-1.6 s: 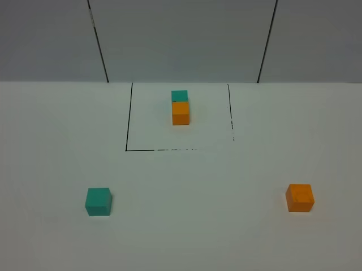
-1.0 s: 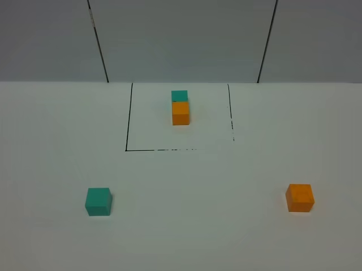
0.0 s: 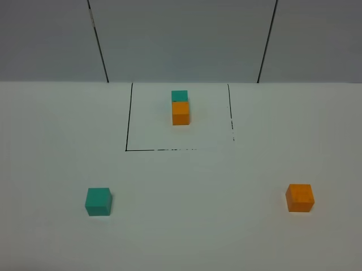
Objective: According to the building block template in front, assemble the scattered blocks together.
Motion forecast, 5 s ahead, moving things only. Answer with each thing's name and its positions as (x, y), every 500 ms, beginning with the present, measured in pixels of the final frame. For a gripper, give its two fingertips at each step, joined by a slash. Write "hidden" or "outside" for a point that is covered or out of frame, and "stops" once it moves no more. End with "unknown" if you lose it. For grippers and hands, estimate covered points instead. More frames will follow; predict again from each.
left gripper: outside outside (10, 203)/(64, 206) (43, 201)/(98, 204) (53, 201)/(107, 199) (66, 208)/(115, 210) (75, 210)/(120, 214) (76, 213)/(119, 217) (80, 211)/(114, 215) (84, 210)/(108, 214) (80, 211)/(103, 217)

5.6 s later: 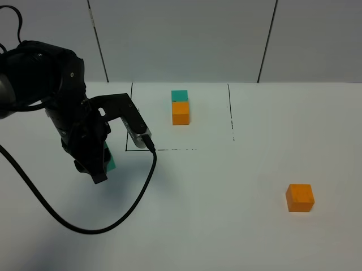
teal cube: (103, 158) (128, 171) (157, 170) (180, 170) (187, 174) (189, 175) stops
left gripper: (98, 159)/(102, 180) (120, 171)/(117, 197) (149, 168)/(146, 192) (171, 167)/(169, 190) (179, 170)/(177, 193) (182, 172)/(181, 195) (183, 169)/(183, 194) (185, 158)/(187, 191) (188, 129)/(194, 159) (91, 113)/(98, 137) outside

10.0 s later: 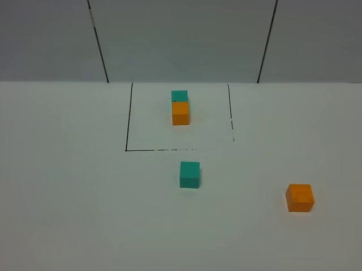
right gripper: outside outside outside outside (279, 192)/(331, 187) (279, 195)/(330, 190) (278, 200)/(329, 196) (277, 203)/(328, 200) (278, 204)/(328, 202) (281, 208)/(327, 206) (290, 209)/(316, 207)

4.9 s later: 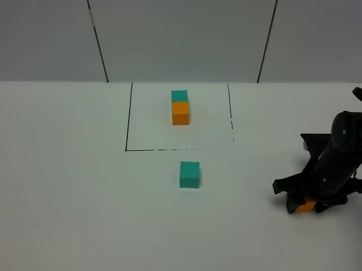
orange cube: (301, 198) (296, 186) (257, 160) (235, 164) (228, 173) (224, 175) (219, 176) (214, 174) (211, 175) (210, 175) (208, 174)
right gripper: (290, 211)/(317, 210) (290, 200)/(310, 193) (264, 180)/(273, 162) (247, 184)/(248, 162) (236, 191)/(234, 168) (232, 194)/(231, 171) (227, 195)/(226, 172) (221, 193)/(220, 171) (219, 193)/(217, 171) (218, 194)/(217, 171) (212, 195)/(214, 166)

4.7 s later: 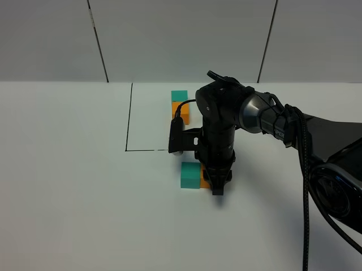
right gripper: (218, 194)/(217, 171) (209, 196)/(212, 162) (202, 186)/(210, 153) (235, 166)/(259, 141) (305, 139)/(356, 126) outside outside (344, 234)/(361, 220) (298, 219)/(307, 191) (239, 204)/(238, 167) (215, 200)/(213, 165)

